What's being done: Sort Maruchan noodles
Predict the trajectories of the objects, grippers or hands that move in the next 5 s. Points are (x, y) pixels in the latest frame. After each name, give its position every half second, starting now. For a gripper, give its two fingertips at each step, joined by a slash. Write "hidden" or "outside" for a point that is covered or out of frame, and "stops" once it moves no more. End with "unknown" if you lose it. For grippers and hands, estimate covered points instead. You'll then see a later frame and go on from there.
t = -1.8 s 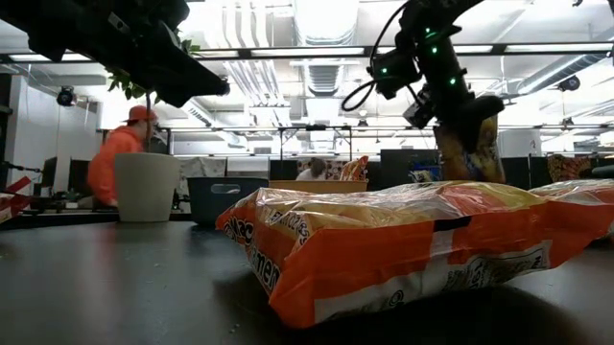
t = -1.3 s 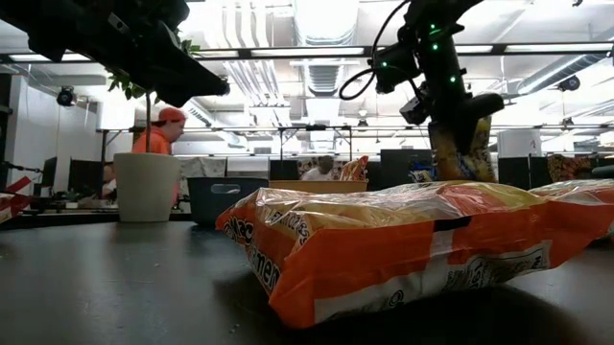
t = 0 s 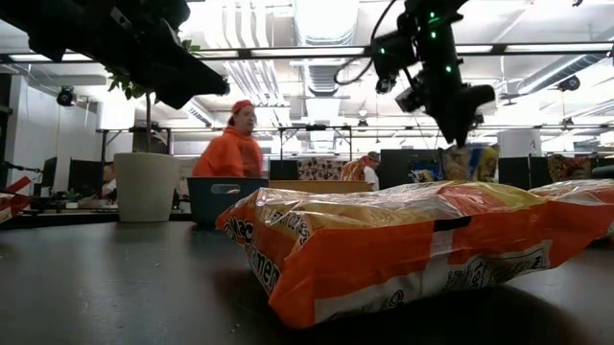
red roast beef ramen packet: (4, 208) (4, 208) (4, 208) (4, 208) (4, 208) (4, 208) (6, 213) (31, 222) (117, 216) stops
left gripper: (228, 85)/(225, 93) (219, 77)/(219, 90) (216, 70)/(216, 86) (215, 65)/(215, 82) (153, 97)/(149, 109) outside outside outside (181, 122)/(173, 129) (182, 95)/(173, 102) (150, 114)/(146, 122)
right gripper: (461, 148)/(449, 142) (392, 95)/(393, 91) (356, 74)/(362, 73) (342, 73)/(347, 77) (334, 75)/(338, 81) (335, 77)/(339, 84) (337, 76)/(341, 82) (339, 73)/(343, 80) (338, 81)/(342, 88) (336, 105)/(340, 112) (331, 112)/(335, 119)

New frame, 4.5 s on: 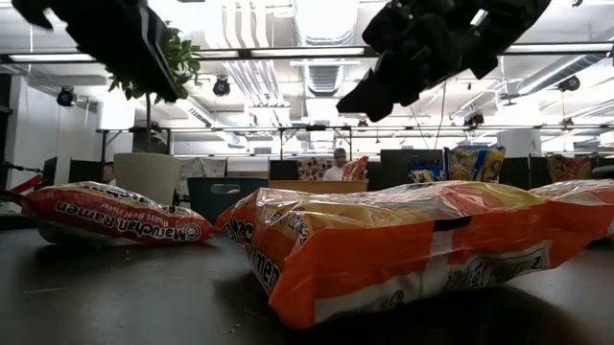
red roast beef ramen packet: (117, 216) (117, 216) (117, 216) (117, 216) (135, 216) (153, 216) (153, 216) (155, 213) (163, 212) (168, 212) (168, 211)
left gripper: (182, 95)/(173, 102) (150, 114)/(146, 122) (129, 142)/(126, 160) (107, 178)/(104, 184) (115, 171)/(110, 177) (123, 164)/(116, 170) (109, 204)/(101, 210) (98, 218)/(90, 224) (110, 218)/(102, 225) (118, 218)/(109, 225) (123, 213)/(115, 219)
right gripper: (336, 105)/(340, 112) (331, 112)/(335, 119) (328, 109)/(332, 117) (329, 107)/(333, 115) (324, 102)/(327, 111) (319, 96)/(321, 106) (274, 101)/(284, 125) (226, 166)/(230, 196) (203, 177)/(228, 208) (190, 185)/(222, 212) (191, 186)/(212, 203)

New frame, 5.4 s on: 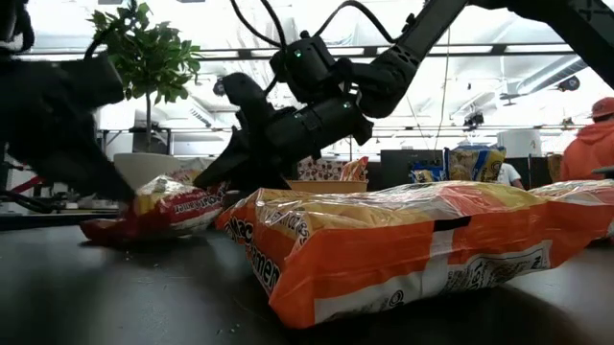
red roast beef ramen packet: (165, 207) (178, 195) (211, 181) (226, 213) (226, 213) (226, 213) (227, 212) (230, 210) (229, 207) (224, 203) (221, 166)
left gripper: (135, 195)/(129, 201) (148, 106)/(145, 113) (162, 65)/(158, 74) (158, 97)/(154, 106) (182, 124)/(177, 135) (197, 162)/(191, 172) (205, 201)/(197, 209) (198, 222)/(188, 228) (200, 222)/(190, 229) (200, 189)/(193, 196) (190, 112)/(186, 120)
right gripper: (193, 183)/(203, 190) (199, 157)/(205, 162) (203, 112)/(208, 118) (214, 118)/(219, 125) (263, 154)/(271, 157) (277, 165)/(286, 176) (275, 171)/(289, 192) (243, 176)/(278, 205) (221, 183)/(253, 208) (223, 176)/(237, 186) (229, 136)/(237, 143)

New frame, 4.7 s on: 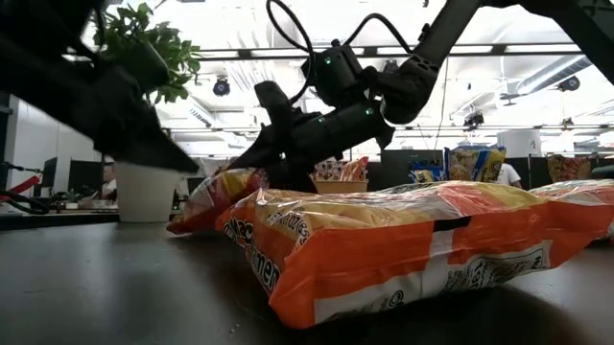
red roast beef ramen packet: (221, 200) (221, 144) (226, 158) (232, 172) (226, 176) (218, 178) (209, 179) stops
left gripper: (200, 167)/(195, 173) (183, 76)/(179, 84) (172, 61)/(169, 70) (161, 46)/(158, 55) (163, 41)/(160, 50) (168, 39)/(165, 47) (174, 37)/(171, 45) (168, 41)/(166, 50) (185, 55)/(182, 65) (213, 48)/(210, 61) (217, 61)/(214, 73)
right gripper: (224, 168)/(233, 175) (231, 115)/(239, 122) (231, 135)/(239, 139) (231, 155)/(240, 157) (216, 143)/(227, 145) (198, 123)/(210, 127) (179, 104)/(194, 108) (182, 91)/(195, 101) (272, 59)/(278, 72) (341, 134)/(348, 137) (444, 190)/(454, 191)

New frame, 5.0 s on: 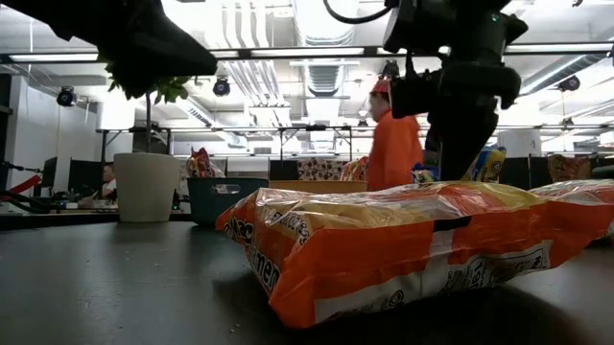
orange and yellow ramen packet: (585, 209) (585, 209) (585, 209) hidden hidden (273, 217) stops
left gripper: (217, 61)/(214, 73) (206, 69)/(203, 81) (203, 80)/(199, 90) (209, 82)/(205, 91) (211, 81)/(207, 91) (215, 89)/(211, 99) (233, 129)/(228, 138) (250, 169)/(245, 177) (253, 179)/(247, 187) (251, 195)/(243, 203) (250, 198)/(242, 206)
right gripper: (444, 190)/(454, 191) (397, 163)/(404, 164) (491, 186)/(499, 186) (471, 197)/(479, 197) (390, 148)/(397, 151) (318, 104)/(323, 111) (307, 131)/(313, 138) (296, 156)/(305, 162) (294, 159)/(308, 179) (294, 165)/(310, 188) (278, 169)/(295, 194)

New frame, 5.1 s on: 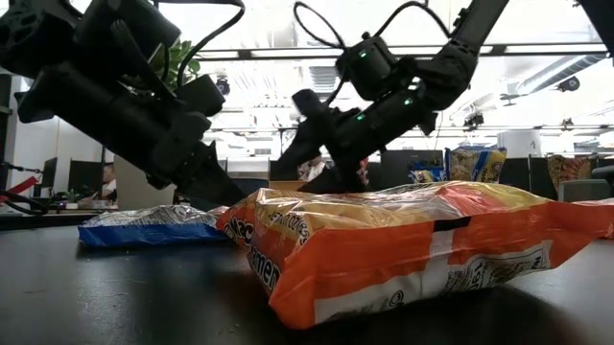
orange and yellow ramen packet: (273, 217) (259, 214) (274, 179) (289, 144) (302, 108) (304, 69) (307, 31) (307, 38) (307, 38) (302, 44) (298, 75)
blue and white ramen packet: (156, 226) (148, 227) (141, 227) (134, 228) (129, 228) stops
left gripper: (249, 198)/(242, 206) (248, 199)/(240, 207) (245, 134)/(241, 142) (242, 68)/(241, 78) (242, 15)/(243, 28) (251, 14)/(250, 37) (261, 13)/(257, 47) (284, 14)/(269, 41) (284, 20)/(278, 28) (285, 35)/(279, 41) (285, 70)/(279, 77)
right gripper: (274, 170)/(291, 196) (228, 189)/(251, 207) (251, 154)/(269, 168) (274, 120)/(287, 128) (293, 84)/(301, 89) (296, 43)/(303, 48) (299, 2)/(304, 8) (294, 3)/(299, 10) (294, 3)/(299, 10) (297, 4)/(302, 3) (311, 10)/(316, 2)

